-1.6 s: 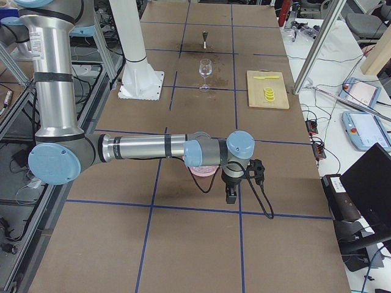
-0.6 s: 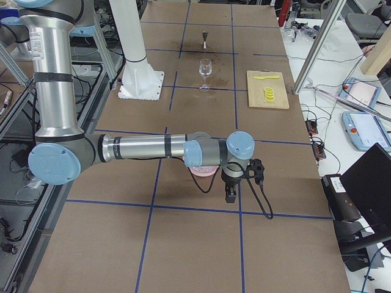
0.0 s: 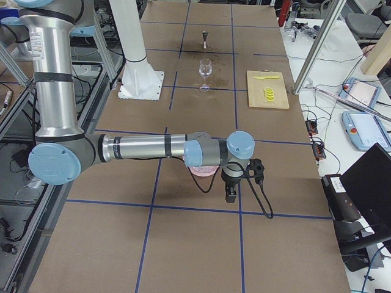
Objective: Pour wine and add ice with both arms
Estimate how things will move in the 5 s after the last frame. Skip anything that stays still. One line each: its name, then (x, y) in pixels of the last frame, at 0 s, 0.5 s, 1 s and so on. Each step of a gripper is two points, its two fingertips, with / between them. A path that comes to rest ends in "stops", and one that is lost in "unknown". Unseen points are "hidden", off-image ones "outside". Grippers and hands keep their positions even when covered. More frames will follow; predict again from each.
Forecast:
robot's left gripper: outside outside/(223, 1) (227, 6)/(223, 7) (223, 16)/(219, 20) (214, 20)/(211, 23) (208, 22)/(205, 26) (206, 26)/(203, 31) (204, 30)/(202, 35) (204, 35)/(201, 41) (205, 37)/(203, 43) (206, 37)/(204, 42)
robot's right gripper: (227, 178)/(228, 199) (225, 175)/(227, 195) (226, 172)/(229, 192) (228, 171)/(231, 191) (228, 169)/(232, 189) stops

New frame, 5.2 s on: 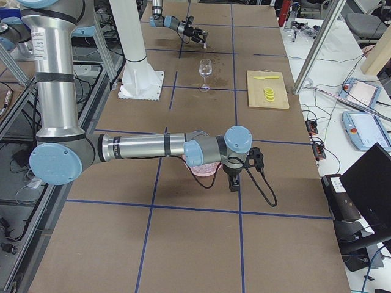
steel jigger: (205, 40) (205, 39) (205, 39) (205, 36) (205, 32) (205, 37) (205, 41) (205, 45) (206, 46) (206, 48) (206, 50)
robot's left gripper: (206, 37)/(204, 43) (206, 39)/(205, 44) (207, 40)/(206, 42) (207, 38)/(206, 40) (207, 34)/(206, 35) (207, 37)/(206, 38) (207, 43)/(206, 45) (208, 47)/(207, 49) (209, 49)/(208, 51) (210, 51)/(209, 54) (210, 54)/(209, 57)
robot's right gripper: (228, 167)/(232, 187) (228, 167)/(232, 187) (228, 167)/(232, 187) (228, 166)/(233, 186) (230, 162)/(235, 182) stops

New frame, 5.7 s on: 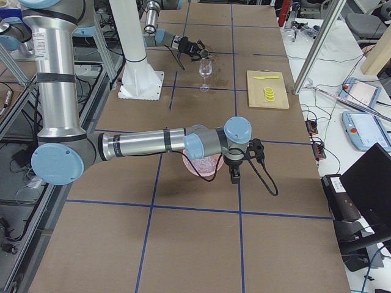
steel jigger: (206, 54) (207, 52) (208, 50) (209, 48) (210, 47) (211, 46) (211, 43) (211, 37) (211, 32) (209, 27) (208, 24)
robot's left gripper: (210, 56)/(209, 59) (210, 53)/(209, 57) (212, 50)/(211, 53) (214, 49)/(213, 52) (215, 47)/(214, 50) (215, 47)/(214, 49) (216, 43)/(215, 46) (216, 39)/(215, 42) (214, 30)/(213, 34) (213, 25)/(212, 28) (210, 24)/(210, 27)

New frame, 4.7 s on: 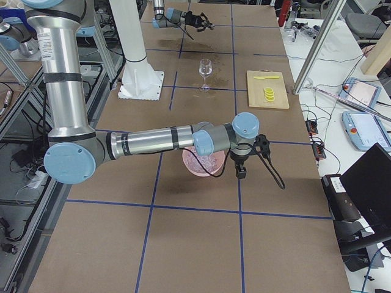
steel jigger: (209, 25) (208, 23) (206, 22) (203, 27) (199, 32) (198, 34) (197, 35) stops
robot's left gripper: (211, 25)/(211, 28) (210, 22)/(209, 24) (208, 23)/(207, 25) (204, 29)/(203, 31) (201, 34)/(200, 35) (200, 36)/(199, 37) (198, 37)/(197, 38) (198, 38)/(197, 39) (198, 38)/(196, 40) (198, 37)/(195, 40) (196, 37)/(190, 42)

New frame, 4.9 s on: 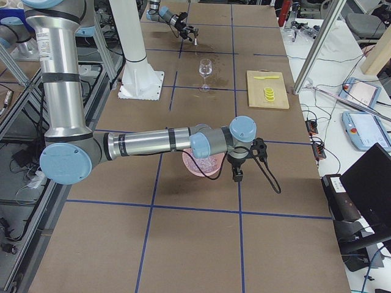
clear ice cube: (205, 164) (205, 164) (205, 164) (205, 164) (205, 164) (205, 164) (205, 164) (205, 162) (207, 153) (209, 143) (210, 130)
robot's left gripper: (197, 36)/(191, 42) (194, 34)/(187, 39) (191, 29)/(182, 34) (193, 23)/(185, 27) (212, 20)/(205, 25) (227, 12)/(221, 17) (227, 7)/(225, 11) stops
robot's right gripper: (231, 159)/(235, 178) (230, 158)/(234, 177) (229, 156)/(233, 175) (230, 153)/(233, 173) (230, 146)/(233, 165) (222, 140)/(224, 157) (211, 143)/(211, 159) (205, 148)/(204, 162) (204, 154)/(203, 163) (205, 152)/(205, 155) (216, 123)/(215, 127)

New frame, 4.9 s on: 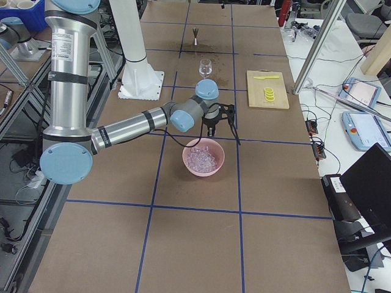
clear ice cube: (211, 136) (209, 109) (207, 83) (205, 59) hidden hidden hidden (205, 73) stops
robot's right gripper: (212, 132)/(212, 136) (217, 97)/(216, 100) (209, 63)/(208, 66) (207, 56)/(205, 59) (207, 55)/(204, 62) (213, 67)/(208, 79) (224, 98)/(223, 110) (230, 127)/(232, 143) (232, 154)/(237, 172) (232, 168)/(237, 187) (231, 172)/(236, 191)

